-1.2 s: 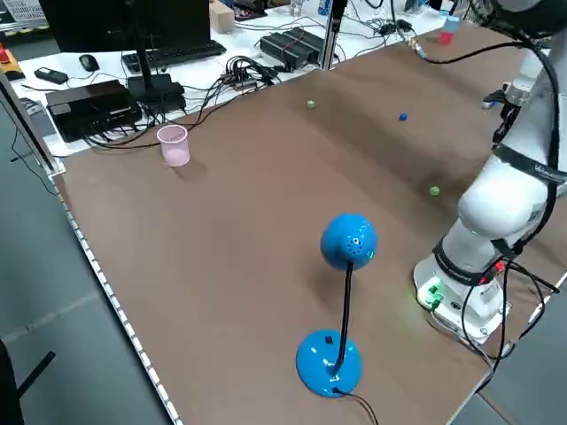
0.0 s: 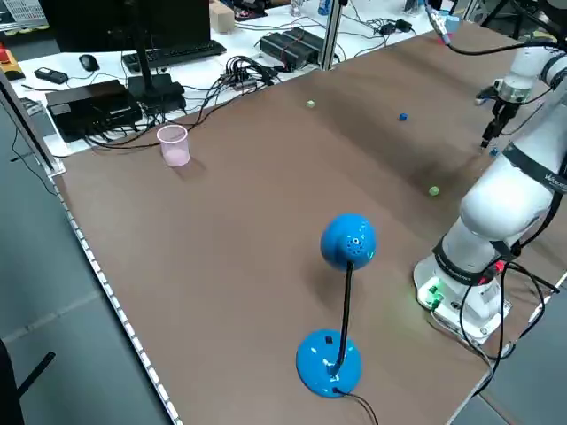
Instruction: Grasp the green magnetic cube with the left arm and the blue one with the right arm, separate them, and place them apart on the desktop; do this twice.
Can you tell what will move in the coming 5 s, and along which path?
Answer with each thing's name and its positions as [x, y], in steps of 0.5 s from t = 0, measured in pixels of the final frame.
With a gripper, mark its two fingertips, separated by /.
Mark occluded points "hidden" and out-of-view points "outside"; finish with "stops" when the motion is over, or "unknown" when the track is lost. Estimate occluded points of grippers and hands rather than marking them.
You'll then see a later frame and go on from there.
small blue magnetic cube: [403, 117] [403, 117] [403, 117] [403, 117] [403, 117] [403, 117] [403, 117] [403, 117] [396, 100] [389, 82] [384, 80]
black robot gripper: [484, 146]/[498, 140] [453, 127]/[469, 121] [423, 107]/[440, 102] [404, 99]/[421, 95] [401, 108]/[417, 103] [398, 116]/[413, 111] [398, 120]/[410, 116] [400, 118]/[407, 115] [394, 101]/[400, 98] [388, 84]/[393, 81] [382, 80]/[387, 78]

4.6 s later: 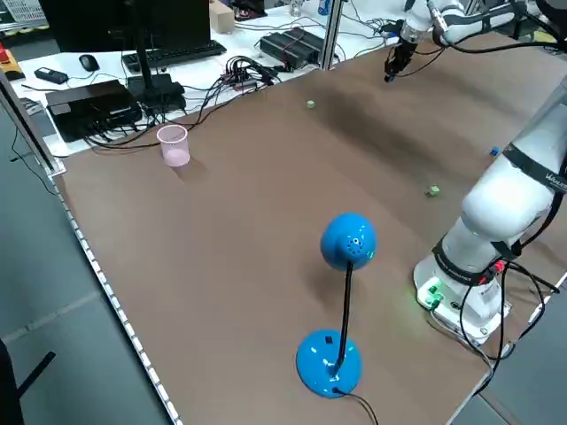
black robot gripper: [386, 81]/[392, 78] [381, 80]/[386, 78] [375, 80]/[380, 78] [376, 74]/[386, 72] [377, 68]/[392, 66] [405, 12]/[413, 16] outside outside outside outside outside

